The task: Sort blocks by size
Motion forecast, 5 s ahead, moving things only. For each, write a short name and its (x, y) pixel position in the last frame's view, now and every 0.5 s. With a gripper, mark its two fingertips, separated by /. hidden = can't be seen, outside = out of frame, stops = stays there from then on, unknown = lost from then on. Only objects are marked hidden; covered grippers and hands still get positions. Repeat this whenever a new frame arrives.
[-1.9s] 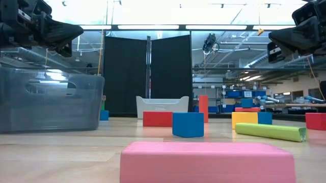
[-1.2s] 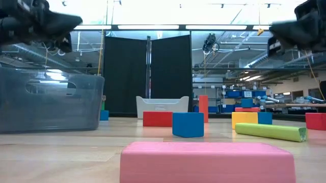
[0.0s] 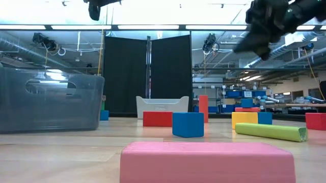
blue cube: (264, 118) (264, 118) (264, 118) (264, 118) (264, 117) (264, 112) (190, 63) hidden hidden hidden hidden
robot's left gripper: outside (112, 10)/(112, 2) (111, 26)/(112, 19) (111, 29)/(112, 21) (111, 29)/(112, 22) (111, 28)/(113, 19) (115, 51)/(119, 45) (116, 52)/(120, 46) (116, 46)/(119, 39) (105, 3)/outside outside
robot's right gripper: (236, 52)/(236, 54) (259, 91)/(265, 91) (258, 93)/(271, 92) (259, 108)/(272, 104) (262, 128)/(274, 123) (257, 115)/(260, 114) (188, 67)/(190, 68) (168, 77)/(175, 79) (185, 43)/(192, 51) (202, 30)/(203, 41) (199, 24)/(200, 35)

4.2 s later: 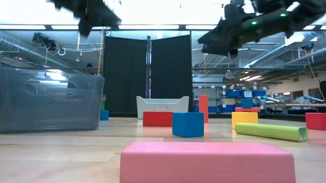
yellow cube: hidden hidden hidden hidden hidden hidden hidden (71, 28) (80, 84) (72, 115) (72, 115)
robot's left gripper: (120, 24)/(121, 18) (72, 13)/(70, 8) outside outside outside outside outside (75, 39)/(73, 41) (80, 74)/(81, 74) (94, 36)/(98, 25) outside
robot's right gripper: (199, 42)/(203, 51) (199, 24)/(200, 36) (199, 25)/(200, 36) (200, 26)/(200, 36) (200, 27)/(201, 38) (200, 27)/(201, 38) (200, 27)/(201, 38) (200, 26)/(201, 37) (200, 26)/(201, 37) (202, 35)/(203, 45) (203, 43)/(206, 51)

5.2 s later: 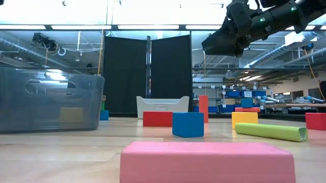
yellow cube: (244, 120) (244, 120) (244, 120) (244, 120) (233, 114) (131, 52) (78, 72) (68, 117) stops
robot's left gripper: outside (92, 19)/(98, 7) (95, 29)/(101, 20) (96, 31)/(103, 23) (96, 30)/(103, 22) (99, 27)/(108, 18) (98, 24)/(106, 13) (79, 36)/(72, 18) outside outside outside
robot's right gripper: (203, 45)/(206, 53) (201, 68)/(201, 74) (234, 81)/(219, 86) (253, 120)/(233, 116) (237, 120)/(228, 117) (128, 52)/(129, 55) (78, 55)/(89, 61) (153, 47)/(156, 52) (184, 41)/(185, 46) stops

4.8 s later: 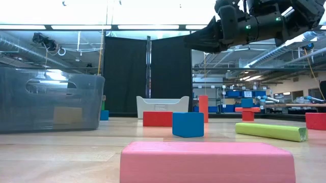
yellow cylinder block: hidden hidden hidden hidden hidden hidden hidden hidden hidden (18, 31) (100, 50)
robot's left gripper: outside outside outside outside outside outside outside outside outside outside (116, 51)/(120, 53)
robot's right gripper: (184, 41)/(185, 46) (184, 41)/(185, 46) (185, 49)/(187, 52) (186, 49)/(187, 52) (186, 49)/(187, 53) (186, 49)/(187, 53) (186, 50)/(187, 54) (186, 50)/(187, 54) (186, 50)/(187, 54) (186, 50)/(187, 54) (192, 33)/(194, 36)

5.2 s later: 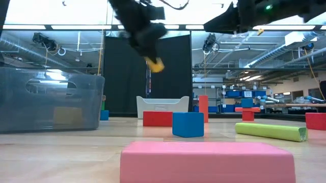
yellow cylinder block: (154, 63) (157, 78) hidden hidden hidden hidden hidden hidden hidden hidden hidden
blue cube: (247, 103) (247, 103) (247, 103) (247, 103) (247, 103) (247, 103) (247, 103) (246, 100) (238, 88) (207, 34) (177, 13)
robot's left gripper: (152, 61)/(157, 62) (157, 79)/(161, 78) (157, 81)/(167, 77) (161, 45)/(170, 37) (166, 20)/(173, 8) (167, 13)/outside (167, 13)/outside (166, 15)/(172, 2) (167, 14)/(173, 0) outside outside
robot's right gripper: (204, 28)/(206, 30) (214, 36)/(217, 37) (220, 61)/(229, 62) (234, 86)/(245, 86) (239, 97)/(249, 96) (243, 105)/(251, 102) (247, 106)/(252, 104) (248, 105)/(251, 104) (240, 93)/(243, 92) (214, 18)/(209, 25) (181, 9)/(177, 18)

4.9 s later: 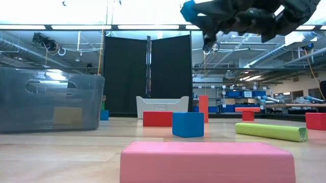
blue cube: (191, 11) (121, 20) (67, 113) (60, 117) (58, 119) stops
robot's left gripper: outside outside outside outside outside outside outside outside outside outside (172, 58)/(174, 57)
robot's right gripper: (192, 8)/(187, 17) (122, 18)/(122, 26) (88, 41)/(92, 49) (162, 33)/(164, 41) (187, 13)/(188, 21) (186, 12)/(187, 21) (187, 11)/(188, 20) (187, 12)/(188, 20) (189, 3)/(190, 11) outside outside

